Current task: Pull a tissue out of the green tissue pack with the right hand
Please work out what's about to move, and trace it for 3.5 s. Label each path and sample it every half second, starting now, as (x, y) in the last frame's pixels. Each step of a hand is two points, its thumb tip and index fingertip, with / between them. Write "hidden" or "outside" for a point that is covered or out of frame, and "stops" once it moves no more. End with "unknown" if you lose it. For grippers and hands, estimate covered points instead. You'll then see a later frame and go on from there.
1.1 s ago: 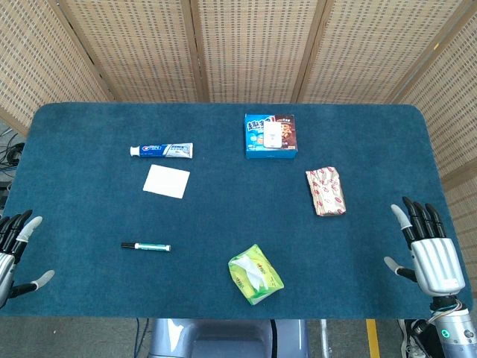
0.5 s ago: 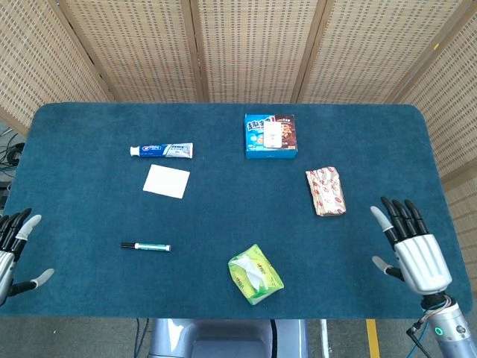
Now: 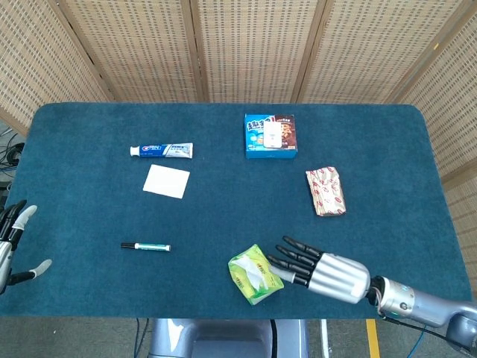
white tissue: (251, 271) (251, 271) (254, 271) (259, 269) (254, 253) (248, 193) (255, 185) (261, 200)
left robot hand: (51, 261)/(36, 207) (44, 257)/(27, 202) stops
right robot hand: (282, 279)/(270, 268) (251, 291)/(240, 290) (248, 285)/(240, 290) (256, 274)/(250, 278) (248, 256)/(242, 259) (240, 194)/(233, 194) (247, 181)/(242, 177) (251, 189)/(237, 168)

